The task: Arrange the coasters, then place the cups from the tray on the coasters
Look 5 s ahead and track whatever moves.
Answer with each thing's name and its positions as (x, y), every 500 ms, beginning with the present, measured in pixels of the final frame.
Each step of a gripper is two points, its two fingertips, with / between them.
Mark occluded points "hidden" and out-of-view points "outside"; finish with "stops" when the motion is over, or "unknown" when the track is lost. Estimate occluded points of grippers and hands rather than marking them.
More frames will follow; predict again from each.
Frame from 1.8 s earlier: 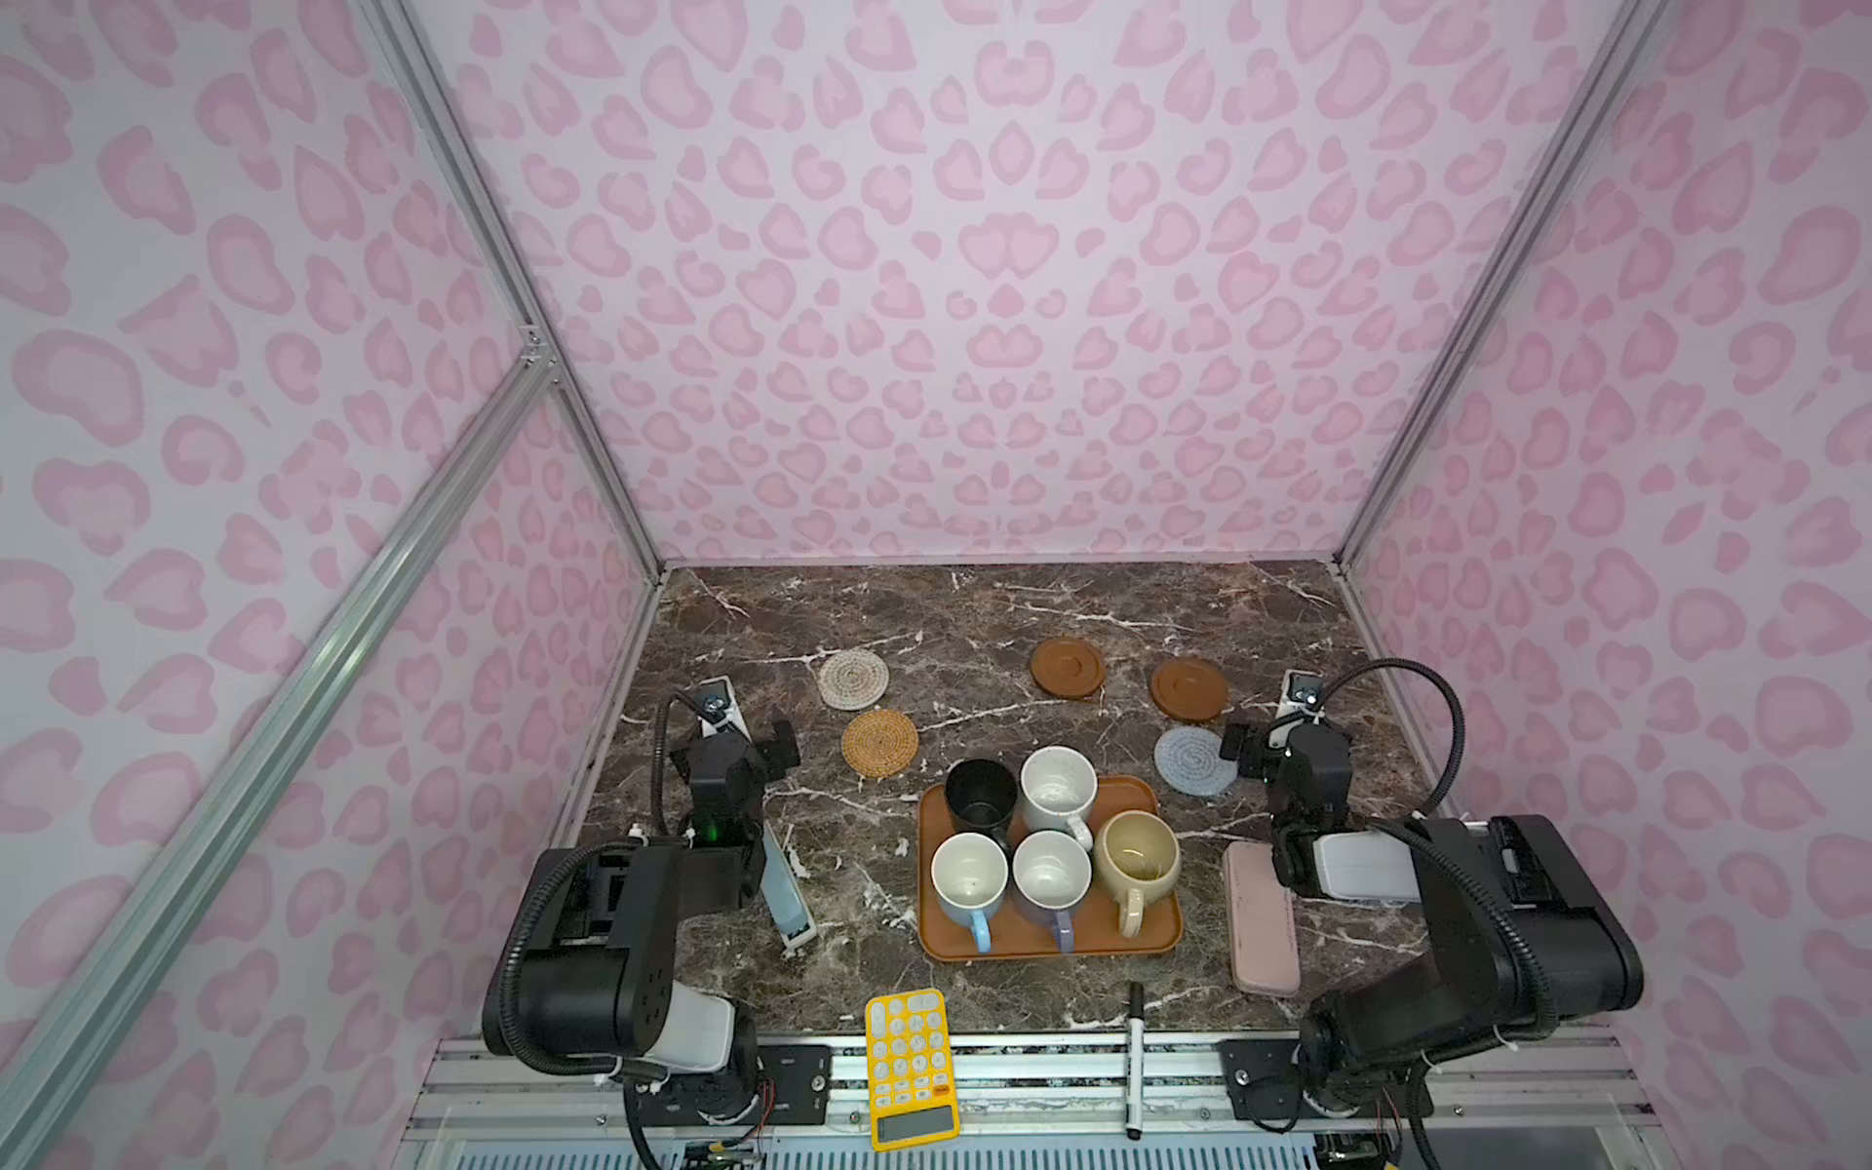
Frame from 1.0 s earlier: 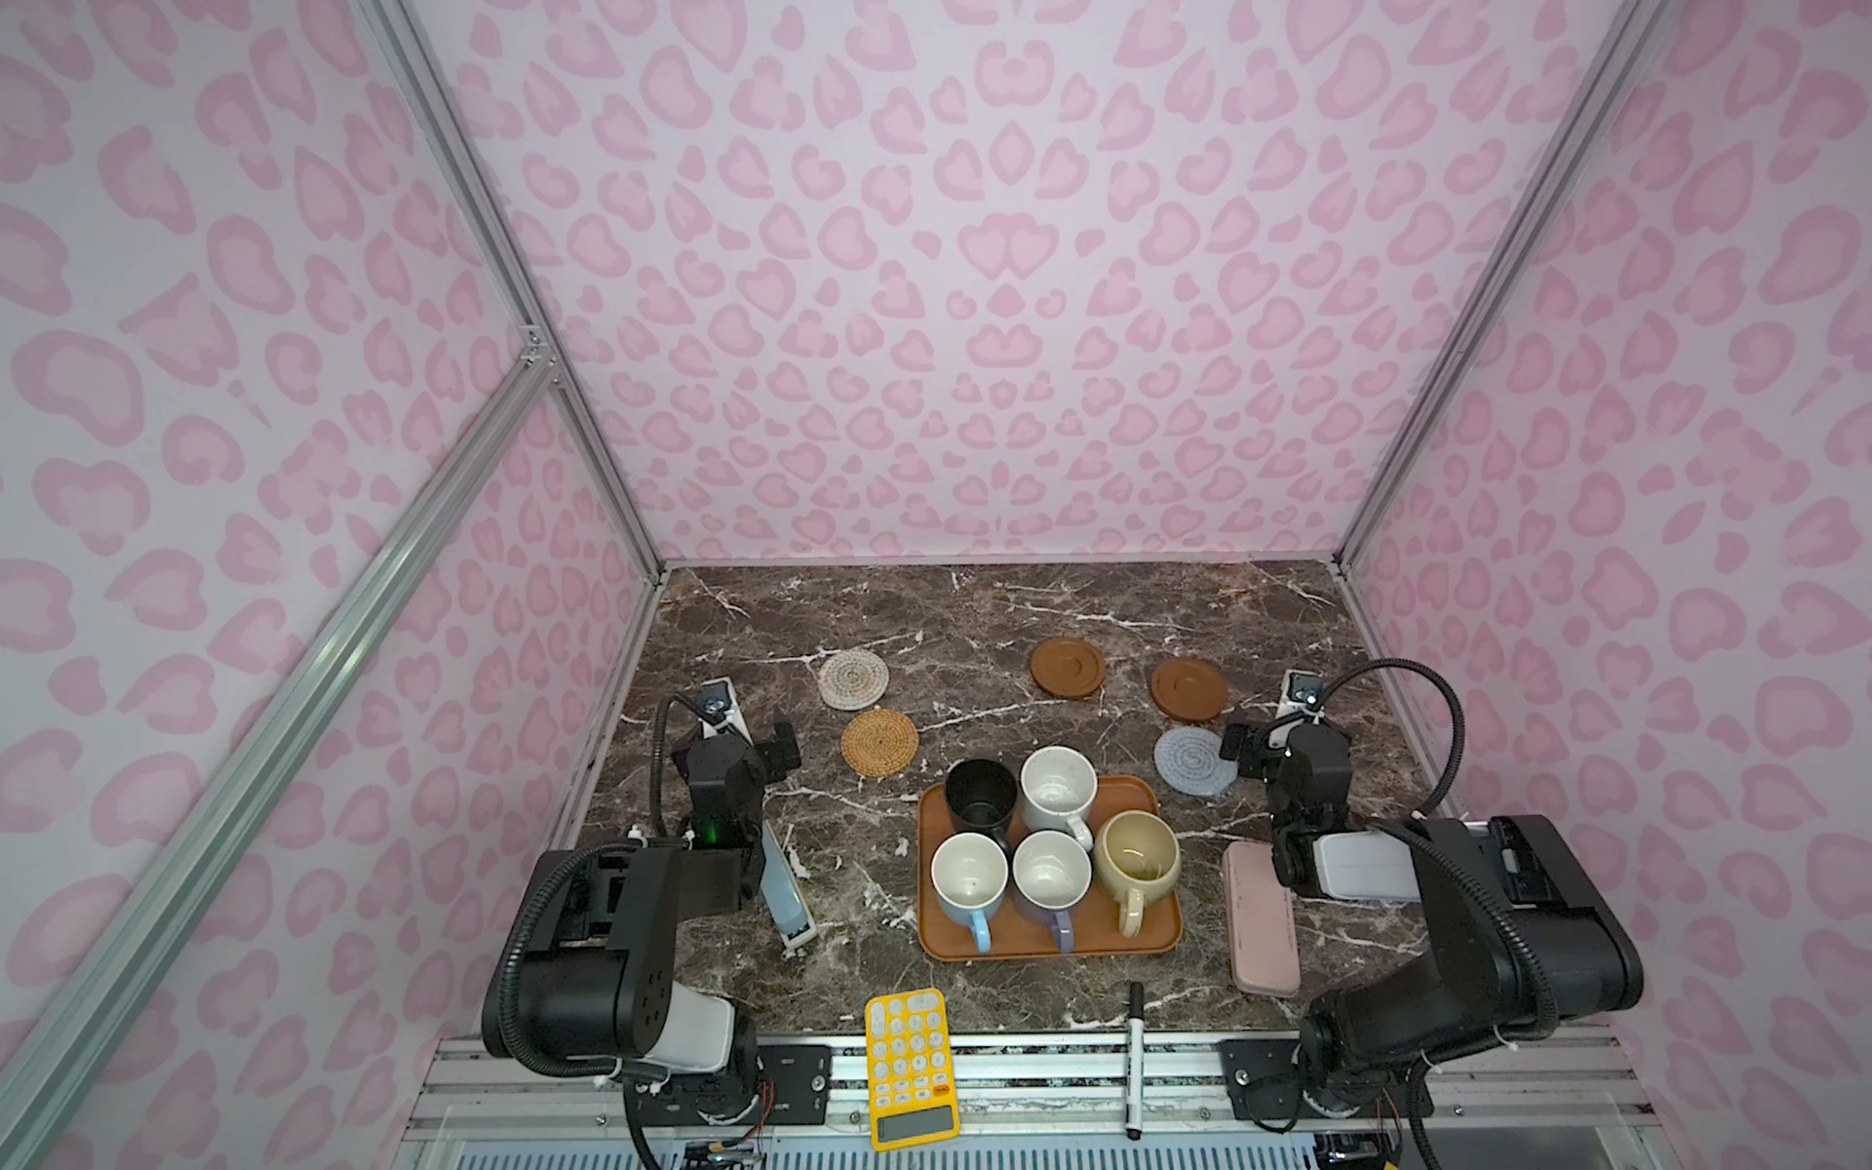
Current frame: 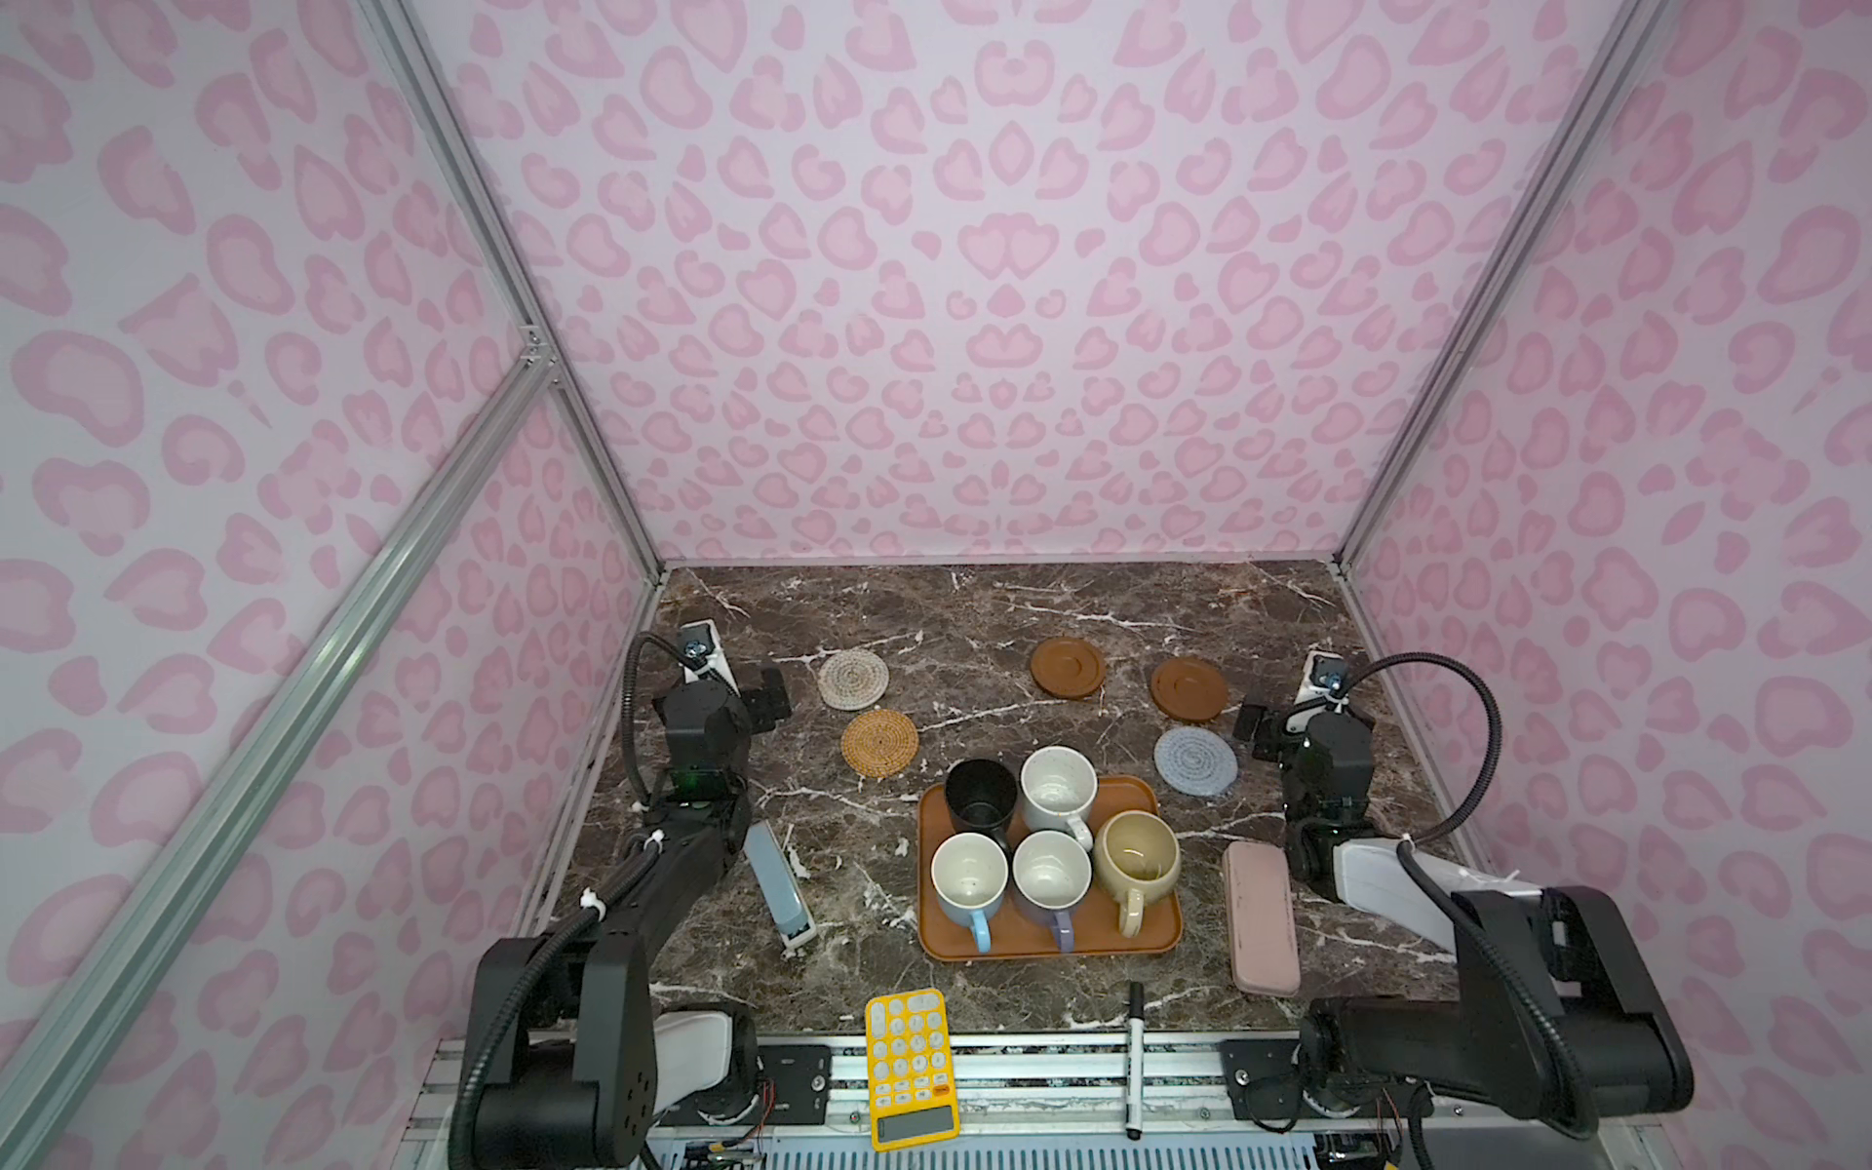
robot's left gripper: (686, 670)/(759, 654) (693, 627)/(762, 601) (767, 647)/(829, 620) (800, 660)/(848, 641) (817, 684)/(858, 670) (825, 697)/(862, 684) (824, 679)/(872, 660) (802, 633)/(861, 599) (808, 744)/(866, 707) (836, 765)/(881, 742) (844, 763)/(883, 744)
robot's right gripper: (1255, 685)/(1334, 700) (1238, 622)/(1312, 642) (1084, 614)/(1150, 611) (980, 644)/(1038, 632) (966, 666)/(1019, 654) (968, 667)/(1022, 655) (975, 666)/(1031, 654) (1028, 649)/(1096, 631) (1073, 678)/(1138, 659) (1040, 705)/(1098, 683) (1023, 714)/(1079, 693)

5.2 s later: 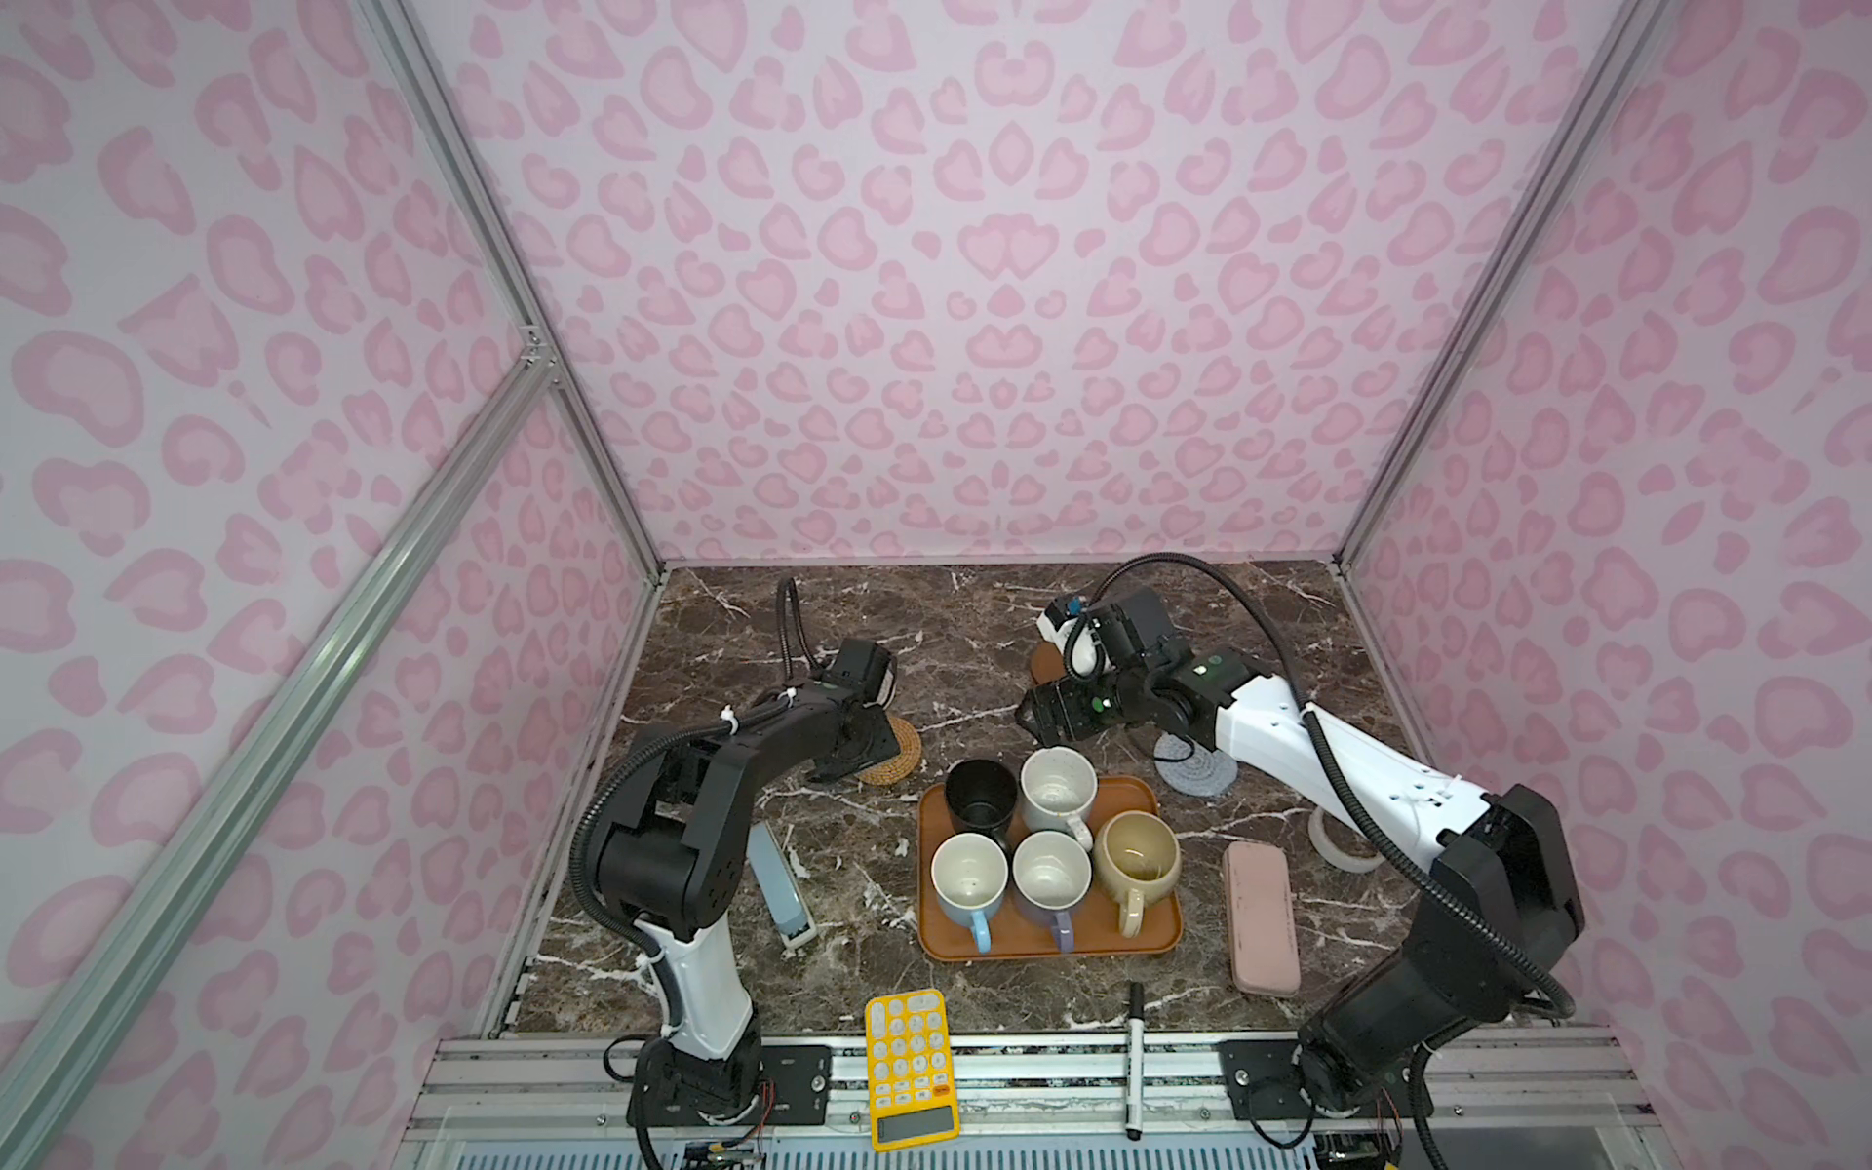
tan wicker coaster: (883, 749) (918, 743) (939, 714) (940, 703) stops
robot's left gripper: (847, 756)/(883, 740) (884, 739)/(918, 729) (904, 711)/(932, 704) (905, 692)/(933, 685) (903, 690)/(939, 679) (888, 635)/(948, 606) (829, 645)/(893, 613) (802, 634)/(873, 614) (814, 646)/(884, 623) (894, 655)/(958, 638) (942, 654)/(1003, 638)
robot's right gripper: (1016, 718)/(1071, 696) (1017, 723)/(1072, 701) (1027, 717)/(1085, 698) (1030, 715)/(1087, 699) (1029, 717)/(1087, 702) (1034, 710)/(1097, 694) (1067, 669)/(1139, 653) (1104, 645)/(1171, 643) (1101, 639)/(1162, 640) (1084, 650)/(1131, 651) (1090, 662)/(1124, 662)

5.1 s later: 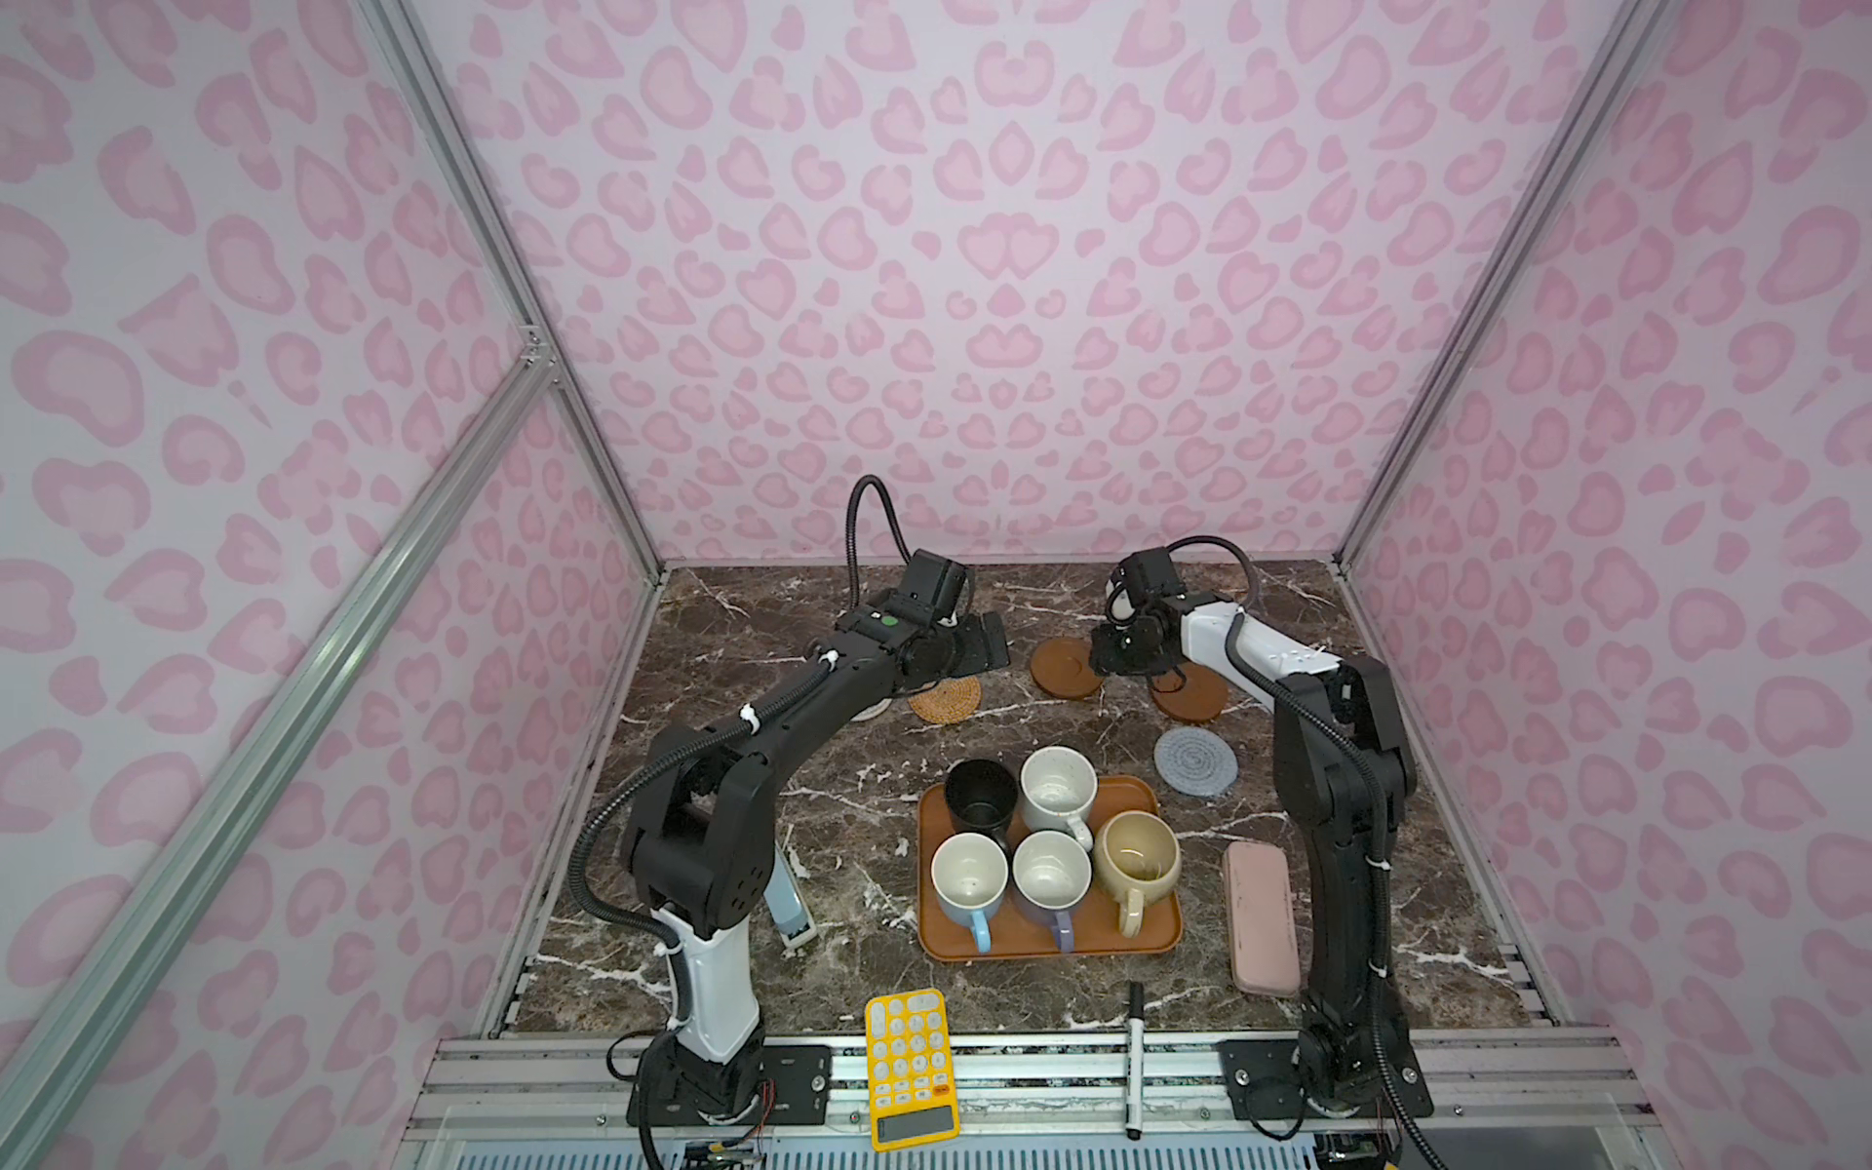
brown wooden coaster: (1068, 667) (1068, 667) (1067, 668) (1059, 678) (1043, 694) stops
robot's left gripper: (944, 656)/(1005, 640) (958, 663)/(1019, 647) (960, 671)/(1020, 654) (953, 673)/(1015, 655) (944, 682)/(1006, 663) (941, 690)/(1002, 670) (940, 690)/(1002, 669) (938, 677)/(1000, 656) (921, 660)/(985, 637) (902, 658)/(967, 640) (897, 653)/(962, 637)
robot's right gripper: (1090, 662)/(1124, 662) (1081, 664)/(1114, 663) (1075, 669)/(1106, 666) (1067, 682)/(1093, 677) (1048, 695)/(1073, 688) (1040, 692)/(1065, 686) (1042, 688)/(1066, 684) (1037, 668)/(1066, 664) (1035, 616)/(1100, 610) (1109, 606)/(1180, 613) (1163, 605)/(1230, 630)

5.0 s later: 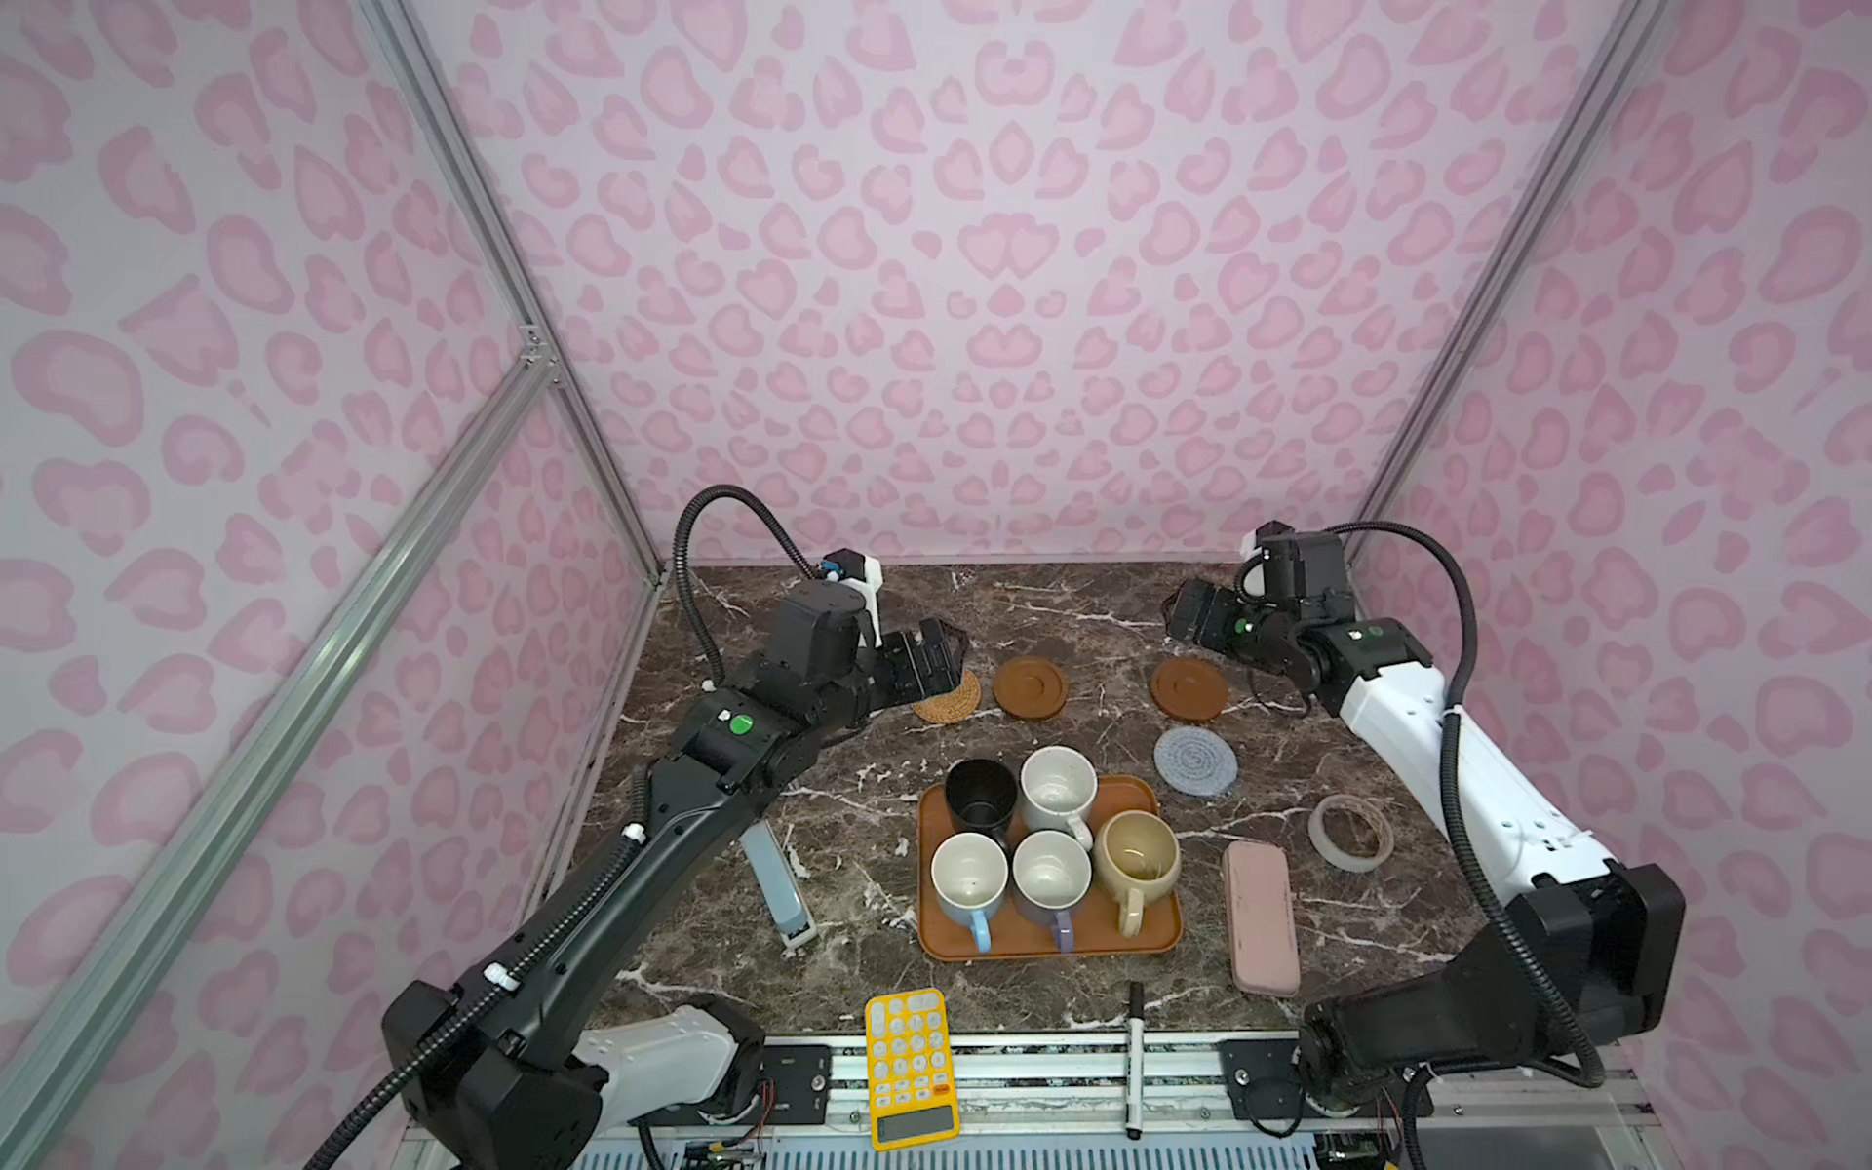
brown wooden coaster: (1188, 687) (1188, 687) (1188, 687) (1188, 687) (1188, 687) (1174, 688) (1143, 690) (1114, 690) stops
robot's left gripper: (896, 654)/(962, 638) (930, 644)/(995, 634) (1001, 623)/(1063, 609) (1014, 623)/(1078, 607) (1022, 636)/(1087, 631) (1029, 644)/(1091, 637) (1011, 647)/(1073, 637) (1004, 650)/(1064, 638) (990, 644)/(1050, 631) (998, 629)/(1054, 619) (1006, 634)/(1059, 627)
robot's right gripper: (1165, 607)/(1232, 632) (1197, 634)/(1257, 664) (1176, 662)/(1219, 673) (1163, 671)/(1195, 677) (1149, 687)/(1177, 688) (1145, 690)/(1173, 693) (1101, 693)/(1125, 692) (1078, 694)/(1101, 692) (1071, 668)/(1096, 667) (1089, 655)/(1158, 657) (1185, 697)/(1258, 714)

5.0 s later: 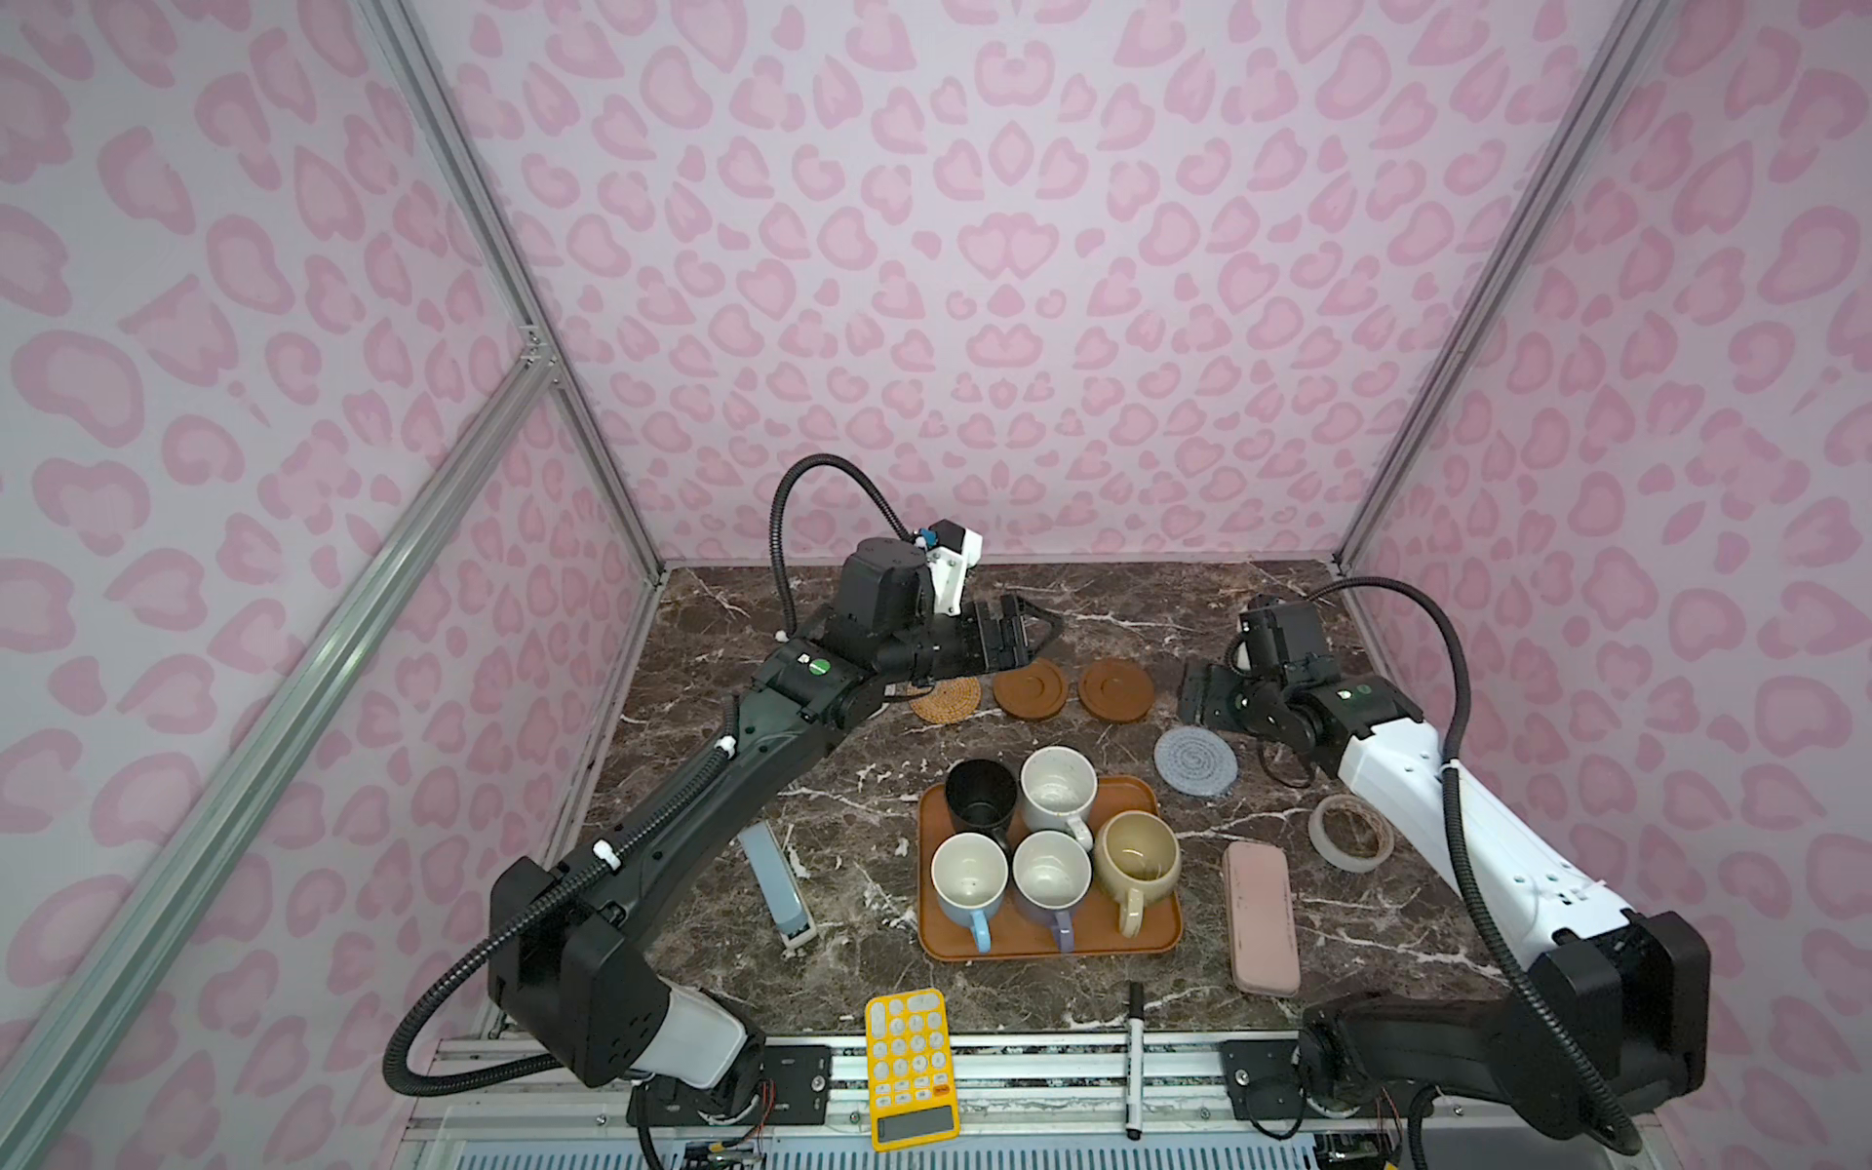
blue-grey woven coaster: (1193, 760) (1193, 760) (1193, 760) (1195, 756) (1205, 720) (1202, 699) stops
robot's left gripper: (1005, 635)/(1058, 627) (1012, 656)/(1069, 650) (1035, 671)/(1095, 669) (1040, 668)/(1100, 664) (1046, 678)/(1106, 672) (1050, 662)/(1110, 650) (1050, 654)/(1109, 636) (1042, 642)/(1103, 627) (966, 632)/(1032, 615) (888, 674)/(953, 660) (881, 693)/(946, 680)
robot's right gripper: (1181, 691)/(1257, 707) (1190, 758)/(1236, 771) (1179, 769)/(1205, 775) (1186, 763)/(1210, 768) (1192, 728)/(1216, 733) (1190, 708)/(1213, 712) (1188, 704)/(1211, 708) (1177, 662)/(1229, 672) (1159, 620)/(1232, 631) (1157, 672)/(1220, 681) (1149, 674)/(1204, 681)

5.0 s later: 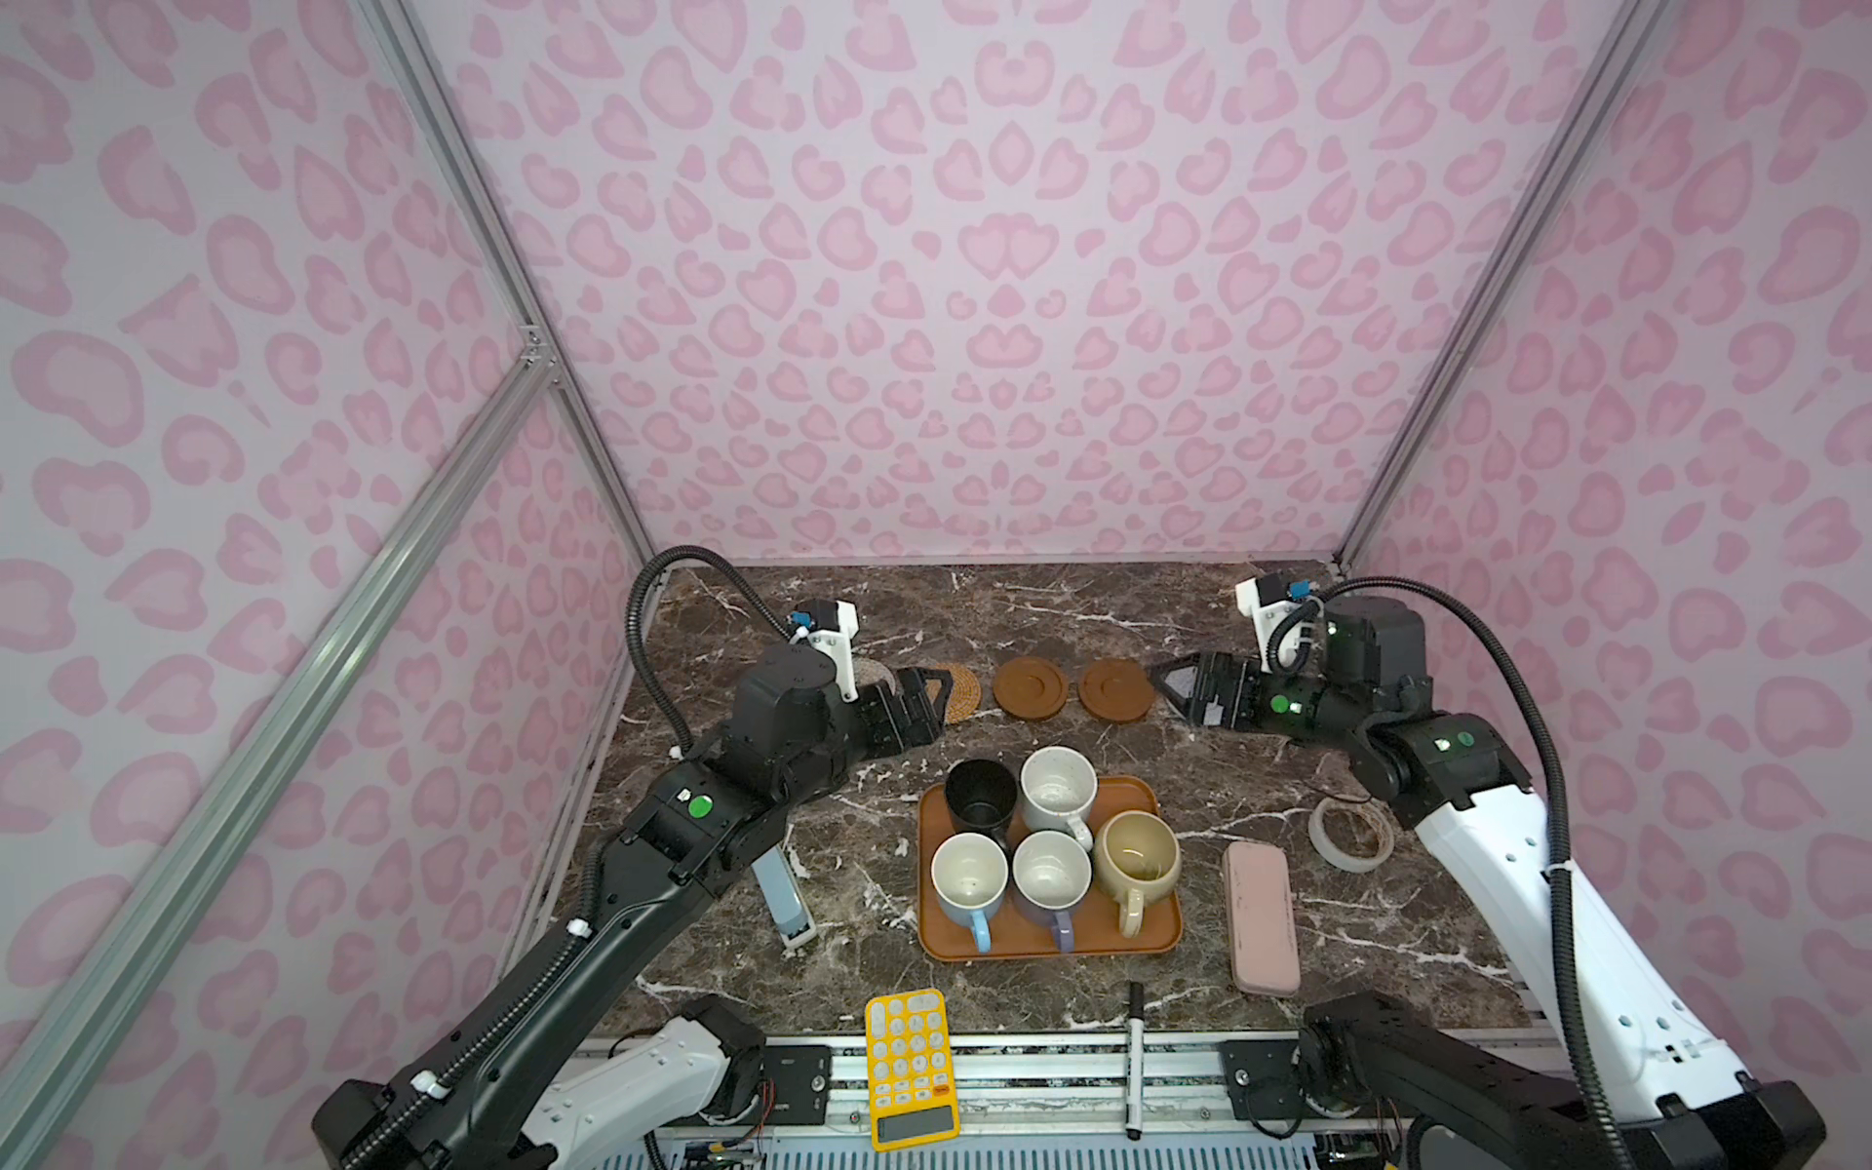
robot's left gripper: (881, 693)/(946, 680) (945, 778)/(996, 764) (971, 812)/(1008, 801) (986, 817)/(1014, 809) (994, 818)/(1021, 811) (1001, 823)/(1028, 816) (1001, 826)/(1028, 820) (999, 826)/(1024, 821) stops
robot's right gripper: (1149, 673)/(1204, 681) (1080, 746)/(1149, 733) (1080, 758)/(1151, 749) (1088, 757)/(1162, 747) (1094, 756)/(1169, 745) (1095, 763)/(1170, 752) stops

